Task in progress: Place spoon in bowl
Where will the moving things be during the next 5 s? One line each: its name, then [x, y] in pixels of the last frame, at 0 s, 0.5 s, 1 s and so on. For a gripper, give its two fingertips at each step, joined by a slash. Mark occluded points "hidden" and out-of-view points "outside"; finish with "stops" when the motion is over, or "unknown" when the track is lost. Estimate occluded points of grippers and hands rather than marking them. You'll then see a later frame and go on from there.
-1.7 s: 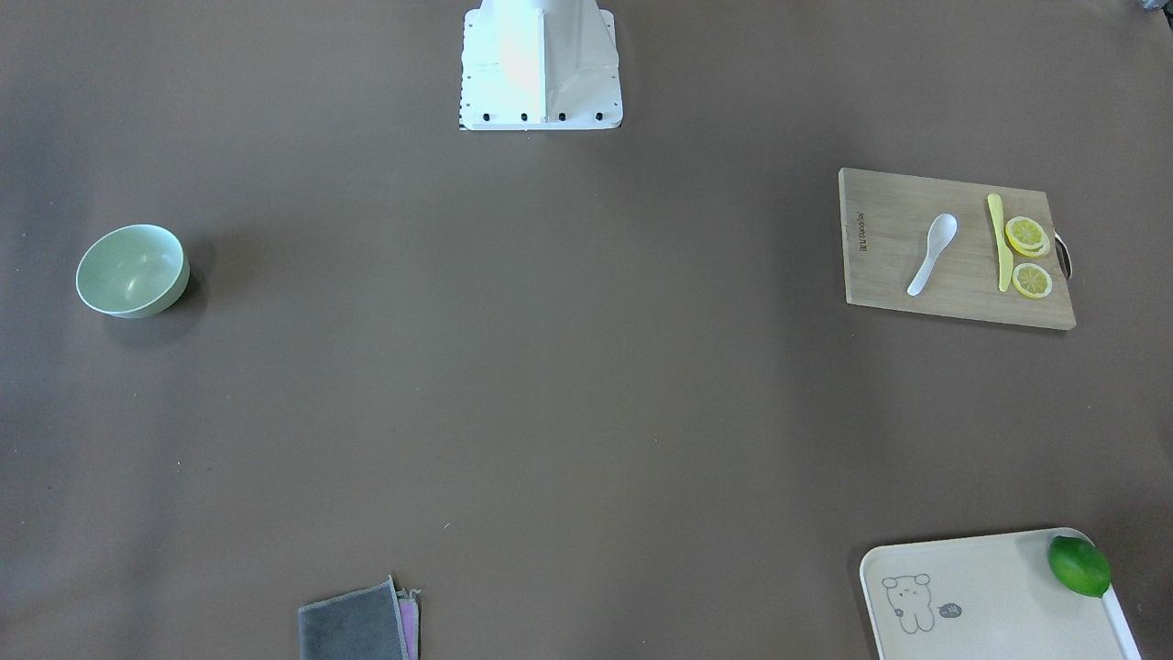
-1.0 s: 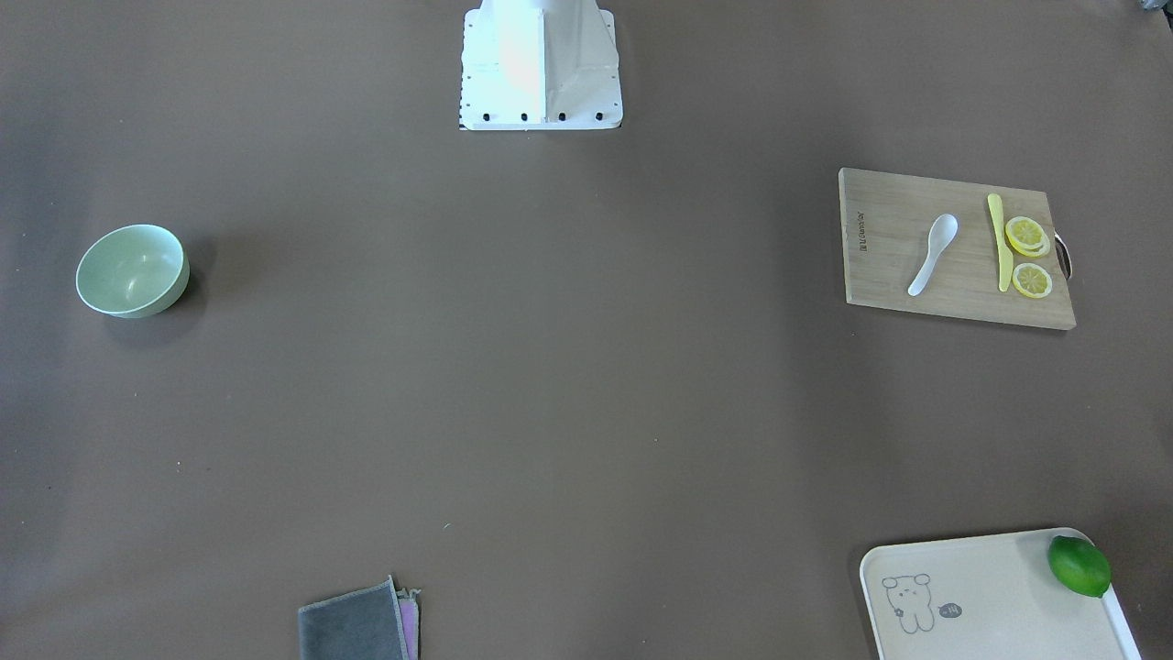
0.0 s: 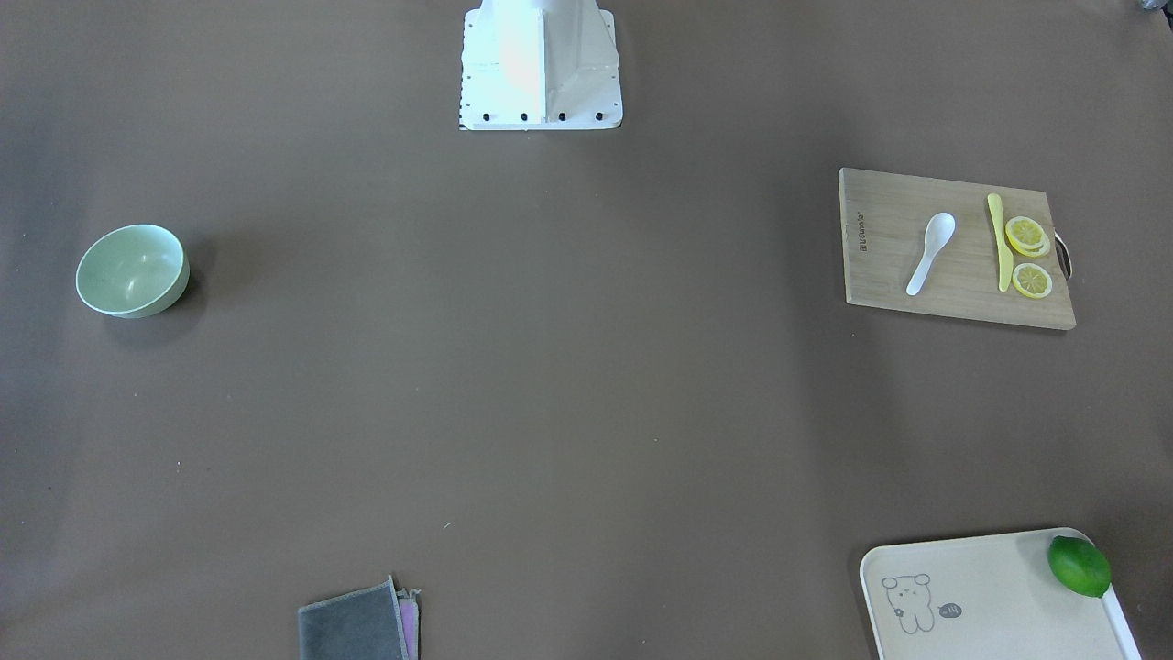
light green bowl: [132, 271] [132, 271] [132, 271] [132, 271] [132, 271] [132, 271] [132, 271] [132, 271] [132, 271] [132, 271] [217, 268]
robot's right gripper: outside outside outside outside outside [9, 321]/outside [66, 303]/outside [93, 278]/[28, 300] [113, 277]/[50, 296] [117, 281]/[68, 296] [109, 283]/[107, 284]

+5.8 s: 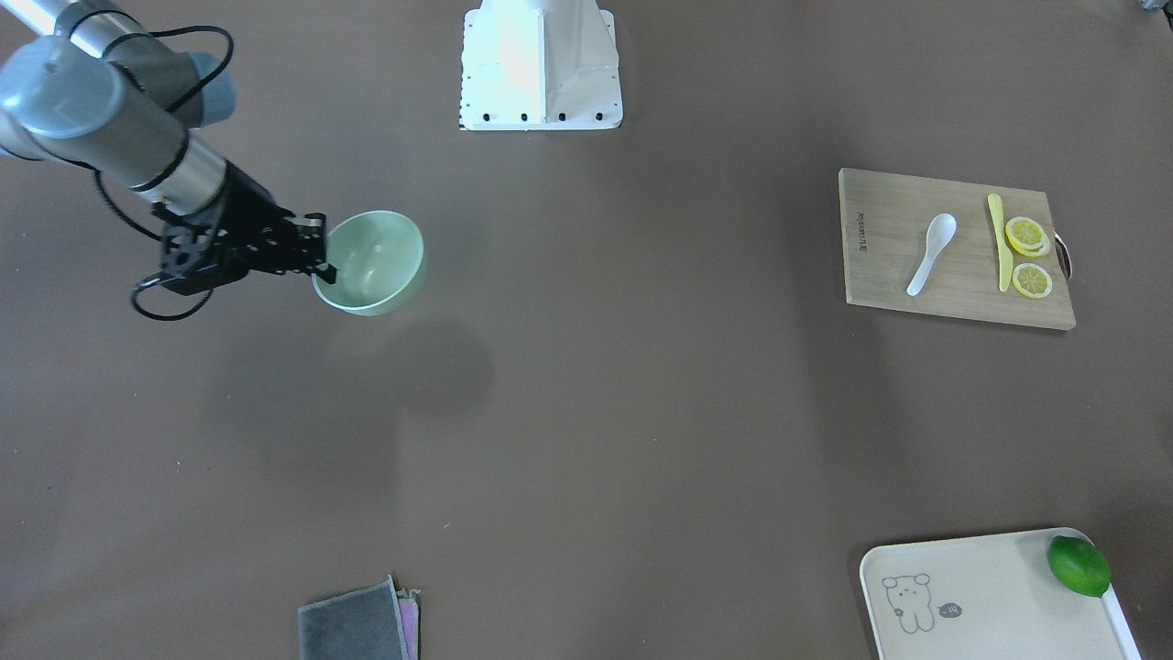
light green bowl: [368, 262] [489, 275] [550, 292] [579, 303] [571, 314] [569, 317] stops
robot's left gripper: outside outside outside outside outside outside outside/[1134, 275] [1097, 274]/[1030, 247] [987, 276]/[924, 253] [957, 282]/[898, 260] [952, 287]/[897, 267]
robot's right gripper: [327, 281]/[324, 281] [464, 299]/[461, 300] [516, 316]/[513, 316] [539, 316]/[536, 317] [528, 326]/[525, 326] [537, 328]/[499, 334] [505, 338]/[437, 347] [430, 357]/[359, 368] [411, 363]/[341, 373] [352, 373]/[280, 383] [312, 374]/[241, 386]

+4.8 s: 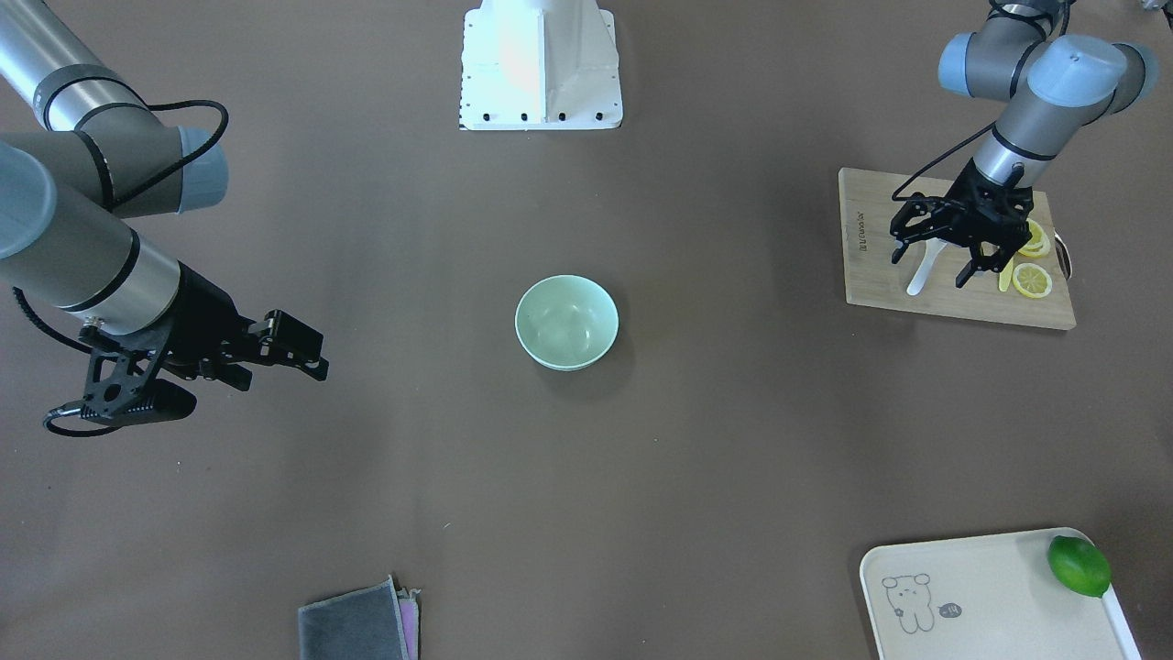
white spoon: [933, 251] [933, 251] [933, 251] [937, 247] [941, 244] [924, 247] [875, 259] [753, 289] [648, 313] [594, 328] [574, 346]
robot's left gripper: [953, 286]/[895, 264] [944, 286]/[902, 270] [944, 282]/[905, 267] [937, 280]/[905, 268] [933, 275]/[919, 270] [929, 247]/[919, 243] [866, 283]/[855, 278] [744, 311]/[731, 308] [639, 326]/[627, 324] [587, 339]/[575, 337] [575, 343]/[562, 342]
robot's right gripper: [313, 375]/[242, 386] [314, 374]/[243, 386] [316, 373]/[245, 385] [316, 373]/[244, 384] [318, 371]/[247, 383] [320, 367]/[249, 380] [307, 363]/[236, 376] [285, 356]/[212, 376] [256, 370]/[180, 396] [247, 375]/[169, 400] [242, 376]/[165, 400]

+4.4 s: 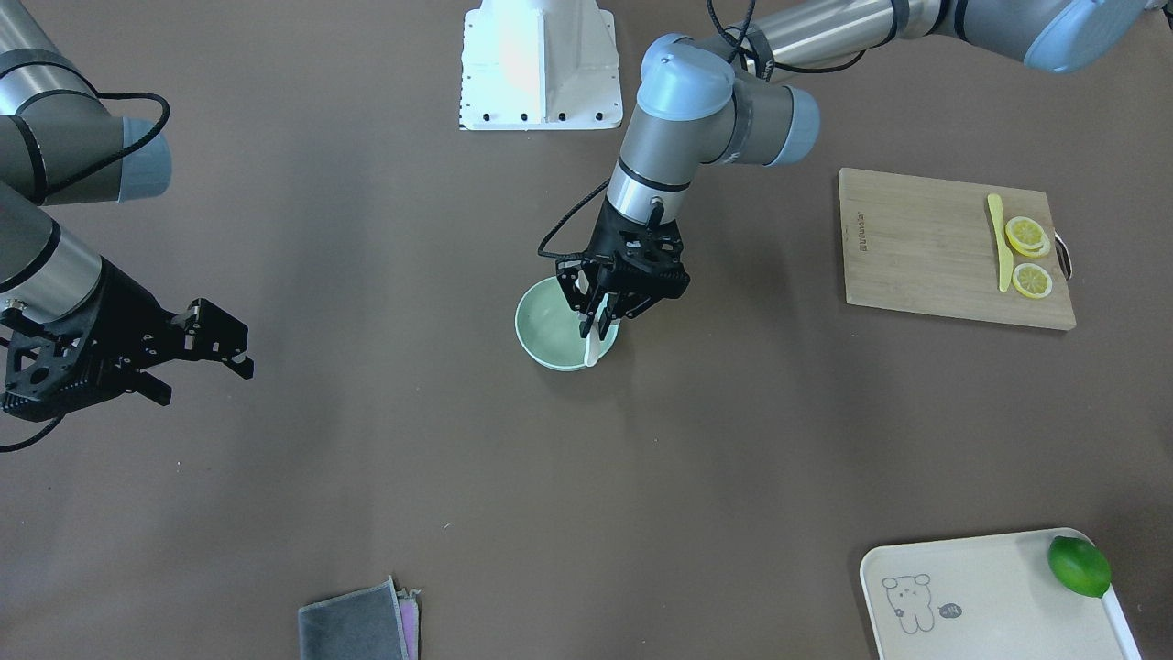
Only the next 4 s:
white spoon: [598, 325] [578, 343] [569, 351] stops
robot's left gripper: [592, 337]/[580, 335] [575, 342]/[563, 341] [619, 334]/[560, 327] [764, 314]/[687, 306] [920, 329]/[842, 321] [1064, 342]/[988, 336] outside outside outside
robot's right gripper: [248, 374]/[171, 400] [243, 376]/[165, 401] [227, 377]/[148, 399] [111, 388]/[21, 412] outside outside outside outside outside

